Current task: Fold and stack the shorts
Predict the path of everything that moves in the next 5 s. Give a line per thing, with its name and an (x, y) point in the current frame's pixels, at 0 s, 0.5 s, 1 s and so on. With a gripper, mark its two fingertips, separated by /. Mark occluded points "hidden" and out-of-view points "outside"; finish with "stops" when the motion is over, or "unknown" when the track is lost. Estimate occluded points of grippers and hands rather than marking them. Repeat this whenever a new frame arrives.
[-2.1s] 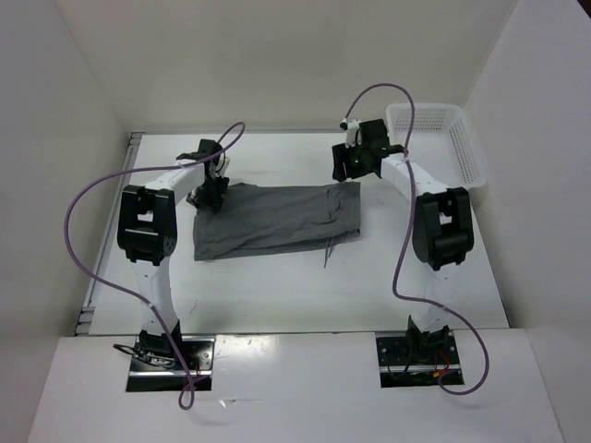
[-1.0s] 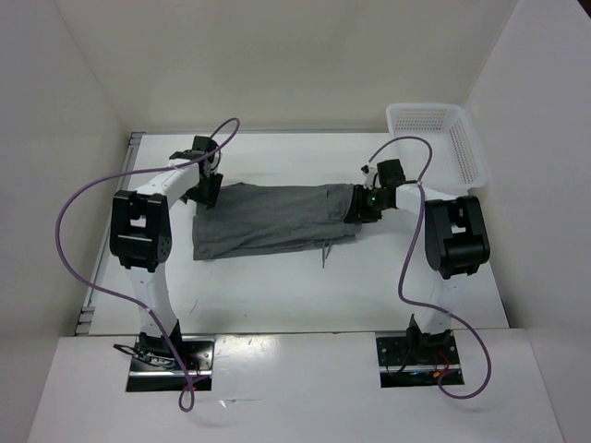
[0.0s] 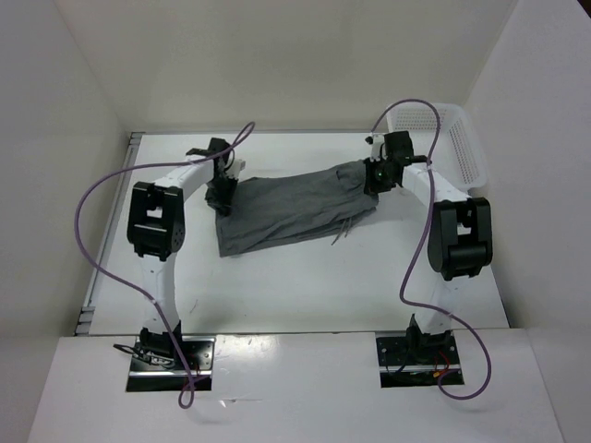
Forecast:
grey shorts: (295, 209) (324, 180) (308, 189) (294, 189) stops
robot's left gripper: (224, 214)/(227, 215) (268, 190)/(271, 191) (271, 186)/(273, 187) (259, 181)/(268, 184) (237, 176)/(255, 181) (224, 180)/(245, 187) (248, 186)/(268, 197) (246, 188)/(263, 197) (238, 182)/(258, 186) (248, 177)/(270, 182) (262, 194)/(266, 195)
robot's right gripper: (367, 191)/(367, 191) (373, 138)/(373, 138) (312, 163)/(312, 163) (290, 169)/(291, 168) (254, 182)/(264, 172) (291, 180)/(302, 171) (340, 181)/(354, 176) (342, 201)/(355, 198) (337, 189)/(349, 188) (335, 191)/(349, 191) (331, 194)/(345, 193)

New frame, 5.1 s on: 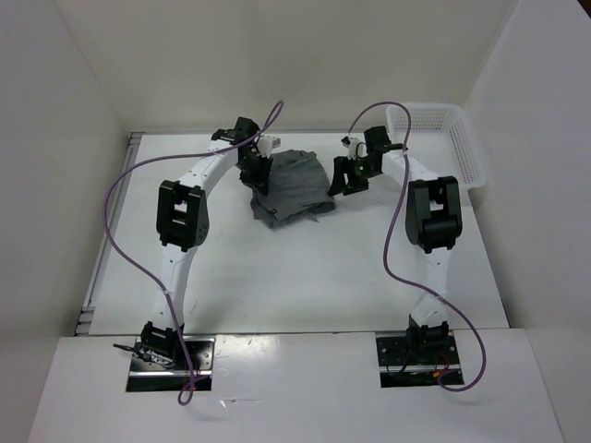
grey shorts: (292, 186) (287, 174) (281, 169) (278, 168) (277, 167) (281, 171) (284, 192) (284, 199) (284, 200) (285, 200) (286, 196)
robot's left gripper: (264, 193)/(267, 194) (279, 150)/(282, 152) (251, 150)/(263, 154) (231, 149)/(254, 154) (221, 190)/(243, 189) (244, 196)/(249, 196) (247, 229)/(248, 229) (220, 205)/(241, 207) (233, 193)/(253, 195) (246, 190)/(261, 191) (262, 182)/(262, 182)
robot's right gripper: (329, 195)/(343, 194) (323, 200)/(336, 199) (322, 201)/(335, 199) (316, 191)/(330, 191) (305, 186)/(318, 190) (304, 192)/(305, 192) (315, 219)/(319, 218) (322, 167)/(331, 162) (280, 184)/(289, 172) (282, 182)/(282, 182) (280, 173)/(280, 173)

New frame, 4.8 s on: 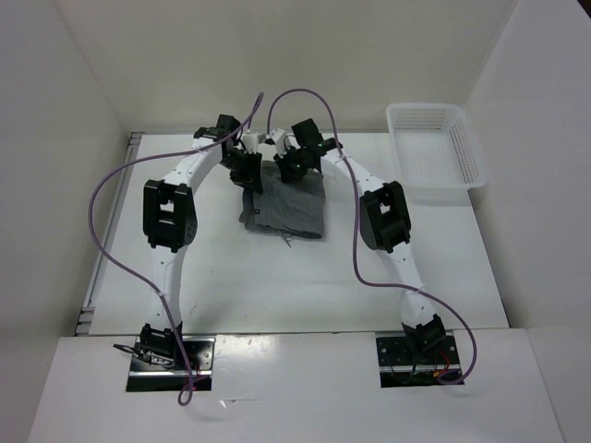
grey shorts: (285, 200) (286, 191) (290, 180) stops
robot's left gripper: (258, 192)/(262, 192) (263, 172)/(263, 172) (270, 151)/(270, 151) (251, 161)/(269, 166) (234, 154)/(256, 159) (239, 176)/(259, 180) (257, 195)/(258, 195) (256, 199)/(256, 199) (236, 178)/(246, 179) (248, 184)/(260, 186) (259, 192)/(259, 192)
robot's right gripper: (282, 181)/(282, 181) (287, 164)/(287, 164) (310, 147)/(310, 147) (318, 152)/(325, 150) (318, 138)/(337, 133) (317, 179)/(332, 176) (311, 198)/(324, 197) (310, 209)/(325, 210) (310, 208)/(322, 209) (309, 207)/(320, 209) (314, 208)/(315, 208)

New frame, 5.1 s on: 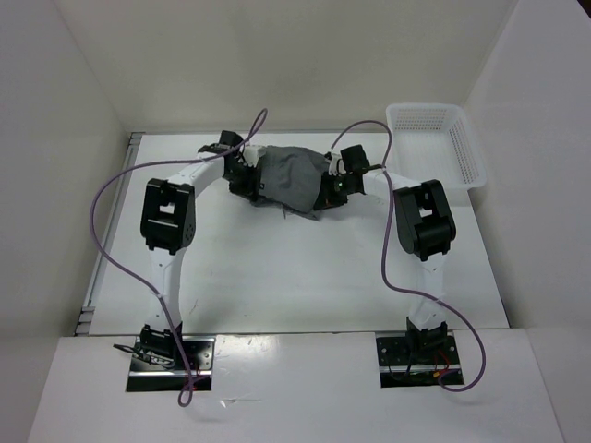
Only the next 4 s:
robot's left gripper: (257, 201)/(257, 201) (244, 213)/(258, 216) (230, 151)/(248, 155) (264, 174)/(280, 180) (255, 197)/(270, 203) (253, 198)/(269, 203) (248, 180)/(268, 187) (189, 151)/(218, 156) (170, 182)/(200, 187)
robot's right gripper: (315, 208)/(316, 208) (313, 217)/(323, 215) (328, 168)/(331, 167) (321, 168)/(321, 168) (315, 172)/(315, 172) (318, 164)/(318, 164) (324, 141)/(324, 141) (359, 140)/(360, 139) (381, 156)/(385, 154)

